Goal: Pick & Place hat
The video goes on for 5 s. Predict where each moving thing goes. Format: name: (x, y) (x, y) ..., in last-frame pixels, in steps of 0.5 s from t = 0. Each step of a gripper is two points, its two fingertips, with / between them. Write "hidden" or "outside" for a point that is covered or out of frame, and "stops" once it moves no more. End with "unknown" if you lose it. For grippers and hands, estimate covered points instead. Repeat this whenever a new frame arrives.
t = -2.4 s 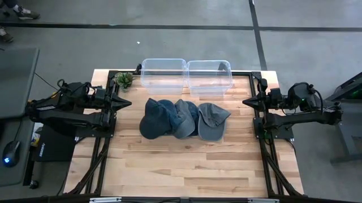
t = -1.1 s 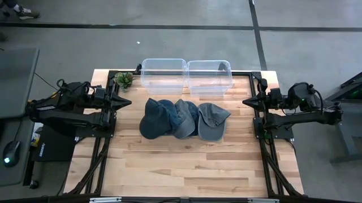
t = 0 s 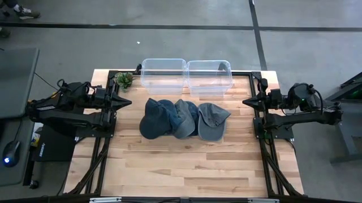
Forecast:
dark blue baseball cap: (155, 119) (155, 119) (155, 119) (155, 119) (155, 119) (155, 119) (155, 119) (155, 119) (155, 118) (153, 115) (152, 112)
robot's left gripper: (133, 103)/(133, 103) (135, 96)/(135, 96) (139, 84)/(144, 94) (136, 88)/(142, 97) (142, 98)/(147, 108) (146, 99)/(150, 110) (149, 101)/(152, 111) (150, 101)/(153, 111) (152, 105)/(153, 106) (151, 103)/(151, 103) (149, 101)/(149, 101)
robot's right gripper: (242, 102)/(242, 102) (242, 97)/(242, 97) (230, 91)/(232, 88) (216, 97)/(219, 88) (215, 100)/(218, 91) (216, 104)/(218, 95) stops

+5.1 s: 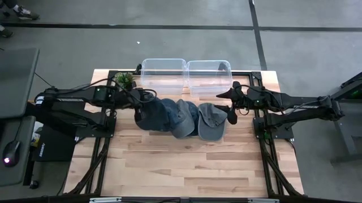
dark blue baseball cap: (152, 111) (153, 108) (159, 101) (164, 96) (166, 98) (167, 99) (167, 98) (167, 99) (168, 99) (169, 100) (171, 105)
robot's left gripper: (149, 100)/(149, 100) (147, 98)/(147, 98) (152, 93)/(152, 93) (156, 87)/(156, 87) (159, 89)/(159, 89) (161, 91)/(161, 91) (162, 90)/(162, 90) (163, 91)/(163, 91) (163, 91)/(163, 91) (163, 92)/(163, 92) (161, 86)/(163, 93)
robot's right gripper: (214, 105)/(216, 97) (214, 105)/(216, 96) (208, 106)/(209, 97) (196, 106)/(197, 97) (189, 97)/(189, 88) (181, 98)/(180, 91) (178, 101)/(177, 94) (178, 102)/(177, 94) (178, 104)/(177, 96) (177, 100)/(177, 99) (177, 100)/(177, 100)

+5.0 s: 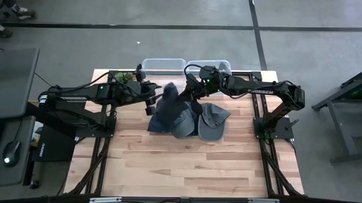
dark blue baseball cap: (171, 105) (178, 100) (186, 88) (189, 86) (188, 83) (188, 80) (188, 76) (188, 74) (190, 72) (195, 73) (195, 72)
robot's left gripper: (161, 86)/(163, 93) (151, 83)/(156, 93) (160, 88)/(164, 95) (163, 85)/(165, 87) (169, 87)/(170, 87) (171, 86)/(171, 85) (173, 83)/(172, 81) (174, 85)/(173, 84) (174, 83)/(173, 82) (187, 88)/(186, 88) (188, 87)/(187, 87)
robot's right gripper: (177, 100)/(177, 100) (180, 91)/(180, 91) (188, 80)/(188, 80) (190, 78)/(190, 77) (190, 72)/(190, 72) (191, 66)/(191, 66) (191, 66)/(191, 66) (192, 62)/(192, 62) (192, 62)/(192, 62) (192, 61)/(192, 61) (199, 57)/(199, 57)

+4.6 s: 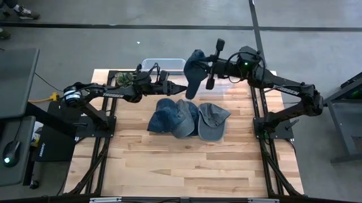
dark blue baseball cap: (196, 73) (194, 72) (193, 71) (192, 70) (191, 67) (191, 63) (189, 61) (180, 61) (170, 62) (166, 63) (163, 64)
robot's left gripper: (188, 89)/(187, 88) (188, 87)/(187, 86) (187, 81)/(185, 80) (189, 79)/(186, 79) (189, 79)/(189, 79) (189, 78)/(189, 78) (184, 72)/(184, 72) (176, 67)/(176, 67) (164, 70)/(164, 70) (160, 73)/(160, 73) (157, 69)/(157, 69)
robot's right gripper: (194, 60)/(194, 60) (199, 56)/(199, 56) (199, 60)/(199, 60) (197, 70)/(197, 70) (198, 74)/(198, 74) (198, 70)/(199, 65) (205, 63)/(210, 51) (209, 59)/(215, 49) (208, 63)/(213, 52) stops

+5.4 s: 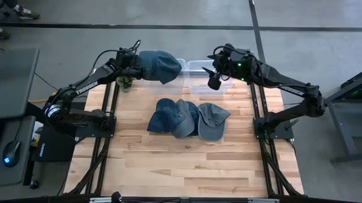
robot's left gripper: (154, 73)/(154, 73) (151, 75)/(151, 75) (149, 77)/(149, 77) (148, 77)/(150, 78) (147, 73)/(152, 74) (142, 61)/(148, 63) (143, 58)/(147, 60) (151, 61)/(151, 61) (161, 70)/(161, 70) (157, 64)/(157, 64) (154, 64)/(154, 64)

